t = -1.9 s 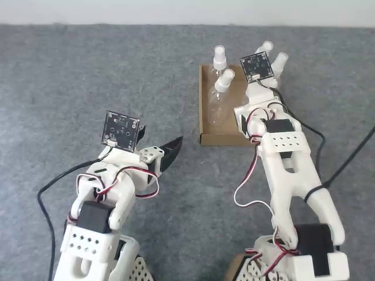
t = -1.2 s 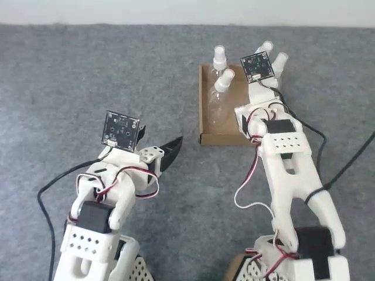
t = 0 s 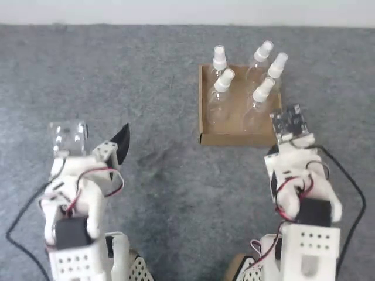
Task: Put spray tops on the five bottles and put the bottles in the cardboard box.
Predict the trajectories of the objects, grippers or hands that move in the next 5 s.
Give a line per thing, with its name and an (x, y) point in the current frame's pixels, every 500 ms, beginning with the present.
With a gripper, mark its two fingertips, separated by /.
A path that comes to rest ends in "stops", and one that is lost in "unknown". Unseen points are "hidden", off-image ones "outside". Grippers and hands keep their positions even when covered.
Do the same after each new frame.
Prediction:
left gripper: (86, 124)/(128, 123) (94, 144)/(129, 144) (109, 165)/(119, 166) (112, 170)/(117, 171) stops
right gripper: (273, 145)/(287, 140) (265, 170)/(275, 166) (263, 176)/(268, 174) stops

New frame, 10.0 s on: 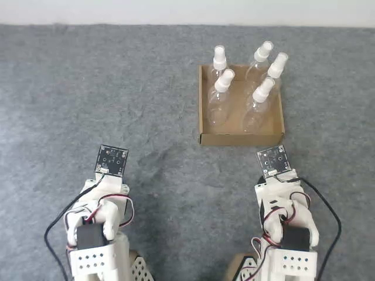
left gripper: (112, 171)/(117, 172) (112, 171)/(117, 172) (112, 171)/(117, 172) (114, 171)/(118, 172) (122, 172)/(126, 173) stops

